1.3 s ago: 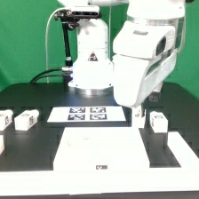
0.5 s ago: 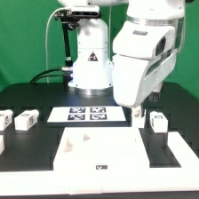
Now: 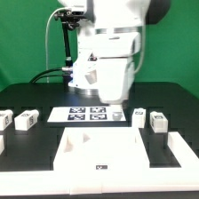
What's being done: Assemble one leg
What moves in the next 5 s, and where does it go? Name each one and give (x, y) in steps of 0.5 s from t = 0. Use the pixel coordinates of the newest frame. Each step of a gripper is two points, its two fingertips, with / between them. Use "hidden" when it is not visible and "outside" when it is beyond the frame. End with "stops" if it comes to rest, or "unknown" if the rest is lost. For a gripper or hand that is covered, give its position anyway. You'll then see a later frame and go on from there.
white square tabletop: (101, 150) (101, 150) (101, 150) (101, 150) (113, 150) (124, 150) (132, 151) (135, 152) stops
gripper: (119, 118)/(123, 109) (107, 121)/(112, 112) (105, 143)/(103, 133) (101, 142)/(101, 135) (101, 139)/(101, 138) (102, 139)/(102, 138) (128, 140)/(128, 139) (128, 141)/(127, 139) (130, 146)/(125, 134) (126, 142)/(123, 130) (125, 119)/(130, 111)

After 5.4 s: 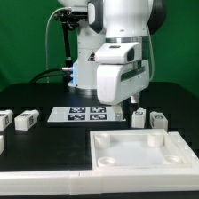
white table leg with tags: (159, 122) (159, 122) (159, 122) (159, 122) (159, 122) (159, 122) (159, 122) (159, 122) (159, 122) (157, 116) (156, 106)
gripper: (121, 119)/(133, 111) (125, 115)/(150, 110) (145, 113)/(172, 110) (143, 110)/(169, 108) (145, 110)/(171, 108) (148, 117)/(174, 113) (145, 120)/(170, 117) (150, 120)/(165, 119) (152, 120)/(163, 119) (152, 120)/(163, 119) (148, 97)/(160, 96)

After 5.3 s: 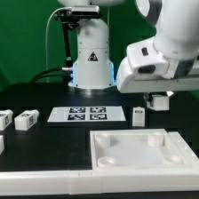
white table leg with tags: (158, 102) (154, 100) (155, 87) (166, 88) (174, 104) (174, 116) (175, 128) (174, 138) (173, 139) stops
gripper: (151, 100)/(163, 99) (147, 99)/(160, 98) (150, 84)/(163, 82) (156, 86)/(170, 85) (164, 109)/(180, 107) (166, 126)/(182, 124) (164, 132)/(180, 130) (163, 139)/(178, 137) (163, 140)/(179, 137) (154, 142)/(187, 137) (153, 143)/(187, 138)

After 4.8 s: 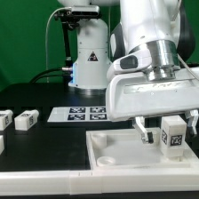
white table leg with tags: (173, 139) (173, 139) (173, 139) (173, 139) (173, 139) (173, 139) (173, 139) (172, 138) (171, 138) (169, 138) (169, 138)
gripper: (153, 142)/(187, 137) (152, 142)/(187, 137) (153, 137)/(188, 131) (155, 137)/(191, 130) (161, 137)/(185, 132) (165, 136)/(181, 133) (164, 134)/(182, 135) (168, 131)/(181, 138) (167, 129)/(185, 140) (155, 131)/(193, 139) (150, 137)/(189, 135)

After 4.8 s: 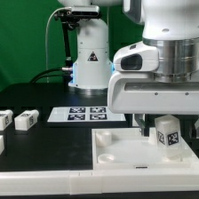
white table leg with tags: (169, 138) (169, 138) (170, 138) (174, 140) stops
gripper: (150, 135)/(190, 137) (150, 137)/(189, 135) (161, 137)/(178, 136) (164, 136)/(179, 140) (168, 135)/(177, 142) (158, 133)/(189, 145) (151, 138)/(191, 140) (153, 141)/(185, 138) (161, 140)/(178, 139) (166, 137)/(180, 141) (168, 135)/(183, 144)

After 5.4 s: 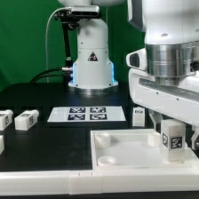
gripper: (162, 134)/(193, 145) (158, 139)/(197, 141) (158, 141)/(189, 139) (165, 140)/(183, 140) (168, 137)/(182, 143) (168, 135)/(184, 146) (163, 135)/(197, 144) (158, 139)/(197, 139) (162, 141)/(185, 139) (164, 140)/(182, 141) (166, 138)/(179, 144)

